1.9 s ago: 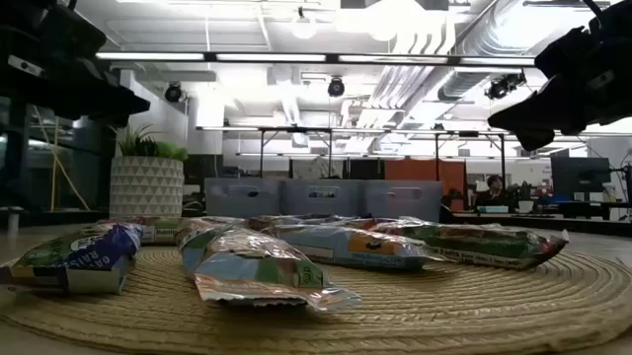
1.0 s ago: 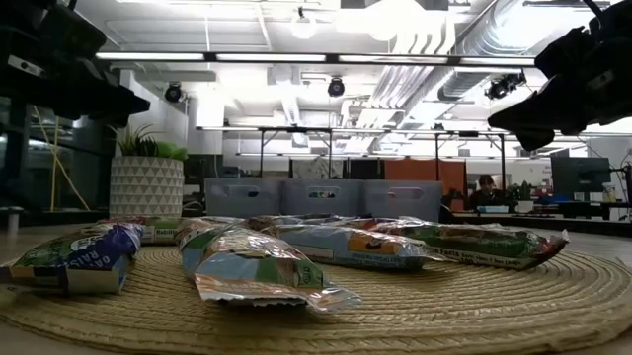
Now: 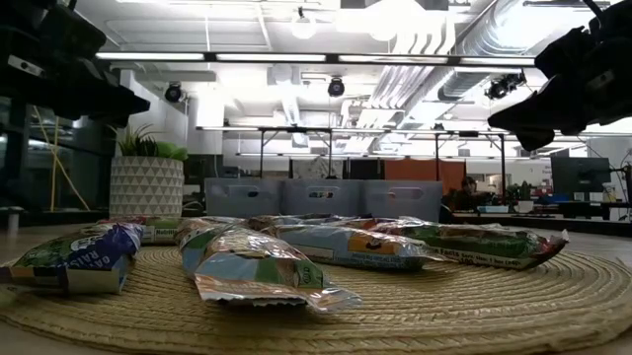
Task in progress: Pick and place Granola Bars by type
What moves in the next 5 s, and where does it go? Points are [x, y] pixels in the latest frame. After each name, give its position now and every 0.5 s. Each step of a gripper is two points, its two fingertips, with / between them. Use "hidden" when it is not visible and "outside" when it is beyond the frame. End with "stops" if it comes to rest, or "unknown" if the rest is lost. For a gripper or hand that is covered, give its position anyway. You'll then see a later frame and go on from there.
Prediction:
robot's left gripper: [146, 109]/[146, 109] [146, 109]/[146, 109] [146, 109]/[146, 109] [153, 92]/[153, 92] [147, 82]/[147, 82] outside outside outside outside [95, 171]/[2, 173] [163, 162]/[85, 172]

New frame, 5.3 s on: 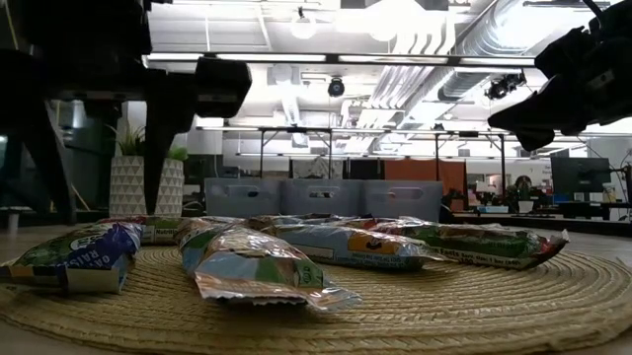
blue and green oatmeal raisin bar: [79, 258] [86, 260] [88, 260] [87, 259] [81, 260] [100, 254] [169, 185] [247, 57] hidden hidden [261, 60]
light blue and orange Chewy bar: [261, 270] [261, 270] [254, 270] [237, 271] [227, 271] [235, 271] stops
robot's left gripper: [142, 211]/[67, 221] [151, 221]/[75, 234] [159, 236]/[85, 249] [170, 241]/[68, 259] [146, 247]/[77, 257] [144, 247]/[98, 256] [162, 191]/[119, 194] [265, 53]/[243, 41] outside outside [252, 62]/[260, 61]

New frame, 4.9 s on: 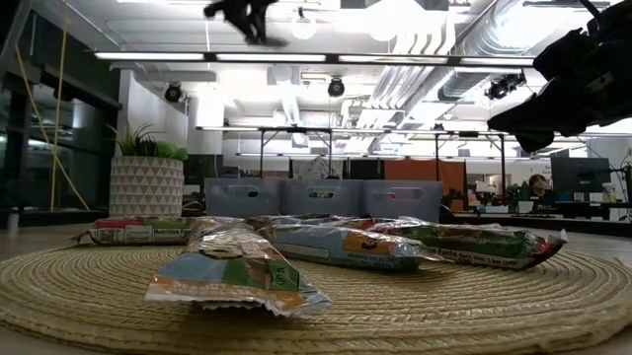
blue and green oatmeal raisin bar: [263, 40] [257, 136] [244, 199] hidden hidden hidden hidden hidden hidden hidden hidden
robot's left gripper: [257, 45]/[265, 44] [249, 133]/[258, 131] [237, 171]/[248, 169] [256, 163]/[266, 160] [281, 105]/[284, 98] [267, 100]/[260, 94] [253, 146]/[232, 144] [285, 185]/[255, 195] [303, 193]/[281, 198] [301, 208]/[275, 211] [308, 235]/[283, 240]

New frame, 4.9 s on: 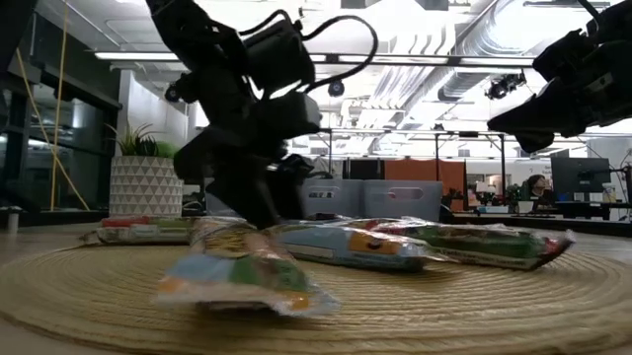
blue granola bar: [288, 229] [295, 230] [294, 229] [292, 224] [292, 209] [306, 111] [281, 18] [240, 0] [244, 56] [248, 112] [247, 165]
light blue and orange Chewy bar: [243, 270] [252, 271] [255, 273] [264, 278] stops
robot's left gripper: [305, 234]/[279, 239] [304, 239]/[284, 243] [296, 240]/[286, 241] [284, 233]/[279, 232] [273, 220]/[268, 218] [291, 124]/[289, 120] [277, 27]/[278, 22] outside outside [247, 95]/[252, 94] [248, 170]/[253, 169]

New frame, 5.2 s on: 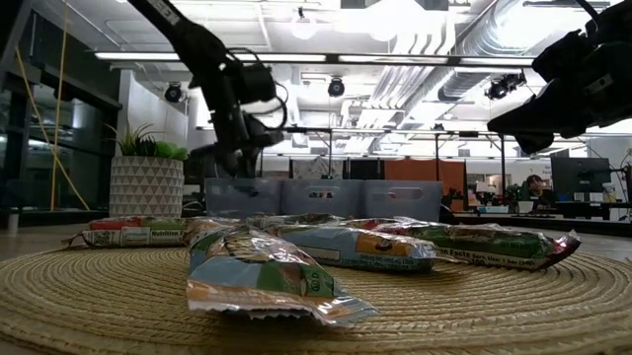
blue granola bar: [243, 184] [243, 200] hidden hidden hidden hidden hidden hidden hidden hidden hidden
robot's left gripper: [247, 188]/[252, 188] [242, 198]/[256, 196] [259, 153]/[272, 144] [276, 120]/[271, 104] [277, 54]/[267, 29] [316, 56]/[311, 46] [310, 158]/[299, 155] [321, 189]/[305, 192] [334, 206]/[318, 212] [326, 214]/[309, 219] [326, 214]/[307, 218]

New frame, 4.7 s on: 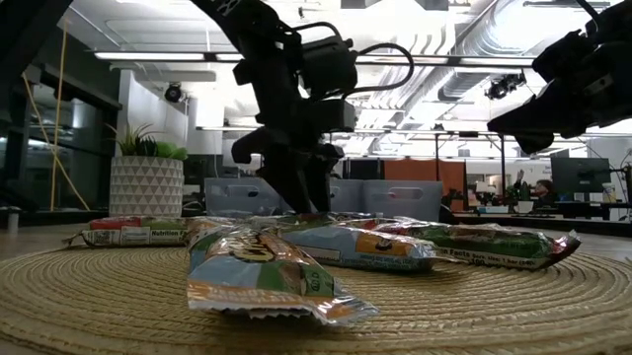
dark wrapped granola bar: [330, 222] [330, 223] [330, 223] [330, 223] [331, 224] [332, 223] [338, 206] [362, 129] [356, 55] [303, 24] [268, 36]
robot's left gripper: [326, 215]/[308, 219] [338, 199]/[321, 203] [338, 212]/[321, 216] [340, 224]/[324, 229] [340, 235]/[324, 239] [337, 240]/[327, 243] [334, 234]/[330, 235] [362, 170]/[360, 168] [386, 45]/[386, 40] [315, 21]/[317, 19] [261, 65]/[265, 64]

